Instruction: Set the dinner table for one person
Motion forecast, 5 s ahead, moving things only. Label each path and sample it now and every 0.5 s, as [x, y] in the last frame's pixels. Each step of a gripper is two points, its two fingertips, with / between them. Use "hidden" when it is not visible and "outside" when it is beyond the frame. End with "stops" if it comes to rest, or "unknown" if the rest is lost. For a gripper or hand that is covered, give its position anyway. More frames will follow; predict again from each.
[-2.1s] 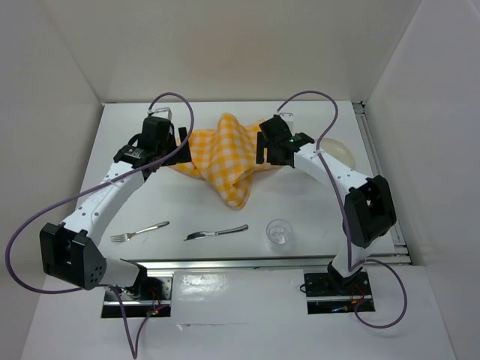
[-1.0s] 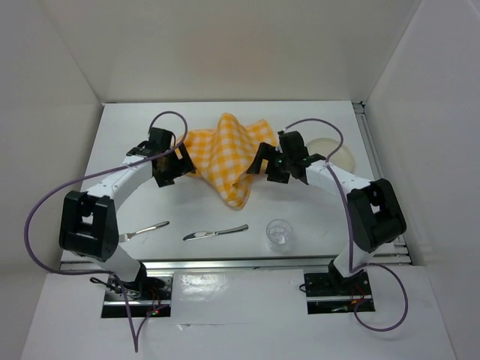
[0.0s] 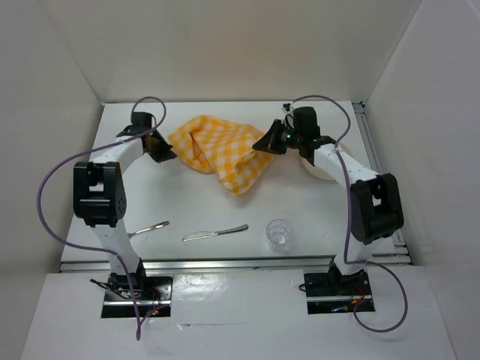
yellow checkered cloth: [223, 151] [243, 153] [244, 154] [246, 155] [231, 142] [219, 137] [223, 147] [223, 147] [224, 144] [221, 144] [217, 146]
robot's left gripper: [174, 156]/[174, 156] [163, 127]/[174, 120] [199, 184]/[216, 172] [217, 172]/[218, 171] [175, 125]/[175, 125] [164, 124]/[180, 118] [148, 151]/[159, 146] [159, 214]/[175, 203] [177, 201]/[177, 201] [150, 163]/[150, 163] [151, 170]/[151, 170]
robot's right gripper: [255, 146]/[255, 146] [258, 136]/[258, 136] [262, 137]/[262, 137] [261, 142]/[261, 142] [270, 140]/[270, 140] [252, 114]/[269, 118] [270, 127]/[287, 130] [273, 154]/[288, 158] [271, 160]/[288, 169] [271, 165]/[285, 178] [278, 180]/[287, 194]

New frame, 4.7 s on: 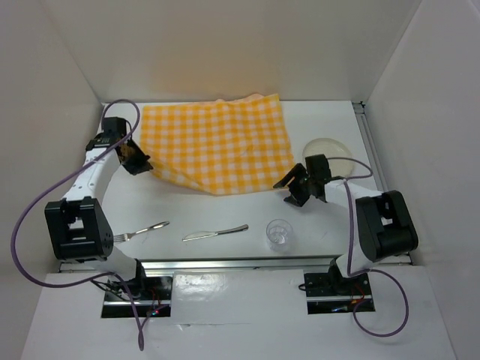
yellow checkered cloth: [217, 146] [217, 145] [216, 137] [219, 113] [217, 111] [215, 110] [215, 88] [219, 142] [223, 164] stops
robot's left gripper: [150, 168]/[150, 168] [150, 170]/[150, 170] [146, 166]/[146, 166] [116, 108]/[116, 108] [101, 89]/[101, 89] [115, 90]/[115, 90] [121, 83]/[121, 83] [138, 170]/[140, 167] [122, 171]/[136, 156] [154, 171]/[156, 170] [159, 172]/[161, 171]
robot's right gripper: [275, 185]/[285, 198] [277, 169]/[284, 182] [283, 161]/[283, 161] [299, 82]/[299, 82] [315, 69]/[315, 69] [286, 58]/[286, 58] [294, 56]/[294, 56] [287, 152]/[292, 155] [291, 163]/[310, 178] [285, 146]/[285, 146] [274, 169]/[274, 169]

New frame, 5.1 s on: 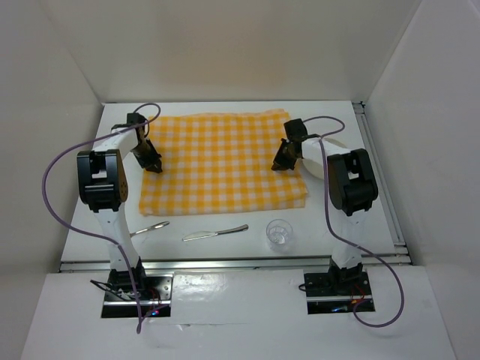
clear drinking glass: [279, 233] [279, 233] [279, 233] [279, 233] [279, 233] [283, 210] [273, 154] [279, 131] [281, 127] stops
robot's left gripper: [159, 172]/[161, 170] [161, 171]/[164, 170] [157, 170]/[168, 165] [137, 138]/[151, 130] [142, 151]/[156, 144] [145, 156]/[158, 150] [150, 156]/[163, 150] [152, 170]/[165, 164] [152, 169]/[166, 164] [151, 168]/[164, 163] [151, 165]/[165, 160]
robot's right gripper: [274, 169]/[274, 169] [279, 172]/[279, 172] [283, 169]/[283, 170] [277, 162]/[296, 170] [284, 219]/[303, 231] [295, 239]/[295, 239] [280, 152]/[281, 152] [289, 134]/[290, 134] [279, 127]/[296, 133] [305, 113]/[325, 123] [334, 173]/[343, 191]

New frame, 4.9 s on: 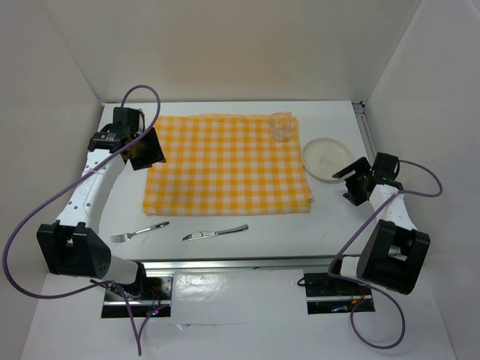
round cream plate: [328, 159] [328, 159] [328, 136] [289, 131] [227, 151] [221, 158] stops
robot's left gripper: [151, 165]/[165, 160] [152, 165]/[166, 160] [152, 165]/[166, 160] [150, 165]/[164, 160] [146, 180]/[159, 173] [148, 204]/[164, 191] [144, 215]/[155, 202] [138, 223]/[142, 206] [145, 237]/[147, 219] [146, 241]/[146, 224] [146, 229]/[145, 226]
robot's right gripper: [335, 175]/[344, 193] [332, 176]/[338, 189] [338, 173]/[339, 174] [306, 128]/[307, 129] [247, 164]/[248, 165] [241, 163]/[246, 165] [234, 159]/[252, 167] [244, 148]/[264, 154] [254, 161]/[274, 166] [255, 163]/[275, 167] [255, 165]/[275, 170]

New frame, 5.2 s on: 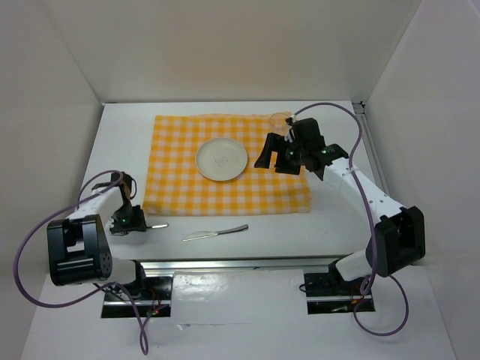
metal fork: [139, 228] [126, 189] [171, 166] [183, 172] stops
metal table knife: [216, 232] [216, 232] [216, 232] [216, 232] [216, 232] [216, 232] [216, 232] [216, 232] [215, 232] [218, 233] [224, 219]
robot's left gripper: [143, 230]/[143, 228] [126, 190]/[128, 187] [172, 162]/[174, 162] [181, 176]/[183, 176] [175, 164]/[190, 165] [141, 137]/[160, 133] [146, 162]/[165, 158] stops
robot's right gripper: [256, 165]/[275, 170] [255, 167]/[275, 172] [261, 174]/[282, 179] [267, 181]/[289, 186] [266, 184]/[288, 186] [225, 235]/[236, 219] [224, 241]/[231, 225] [219, 237]/[222, 229] [220, 236]/[221, 232] [224, 239]/[225, 236] [222, 229]/[224, 226]

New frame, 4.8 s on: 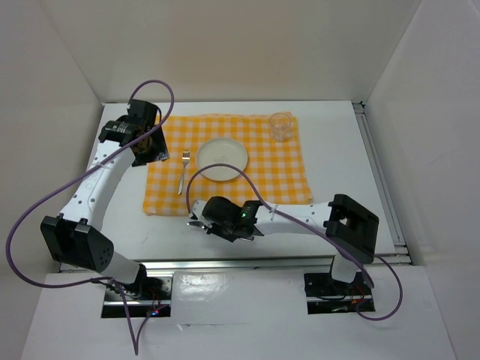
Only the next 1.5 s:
metal table knife: [220, 232] [231, 200] [258, 180] [271, 173]
robot's right gripper: [224, 234]/[226, 231] [227, 216]/[229, 213] [260, 176]/[263, 175] [271, 175]/[274, 176]

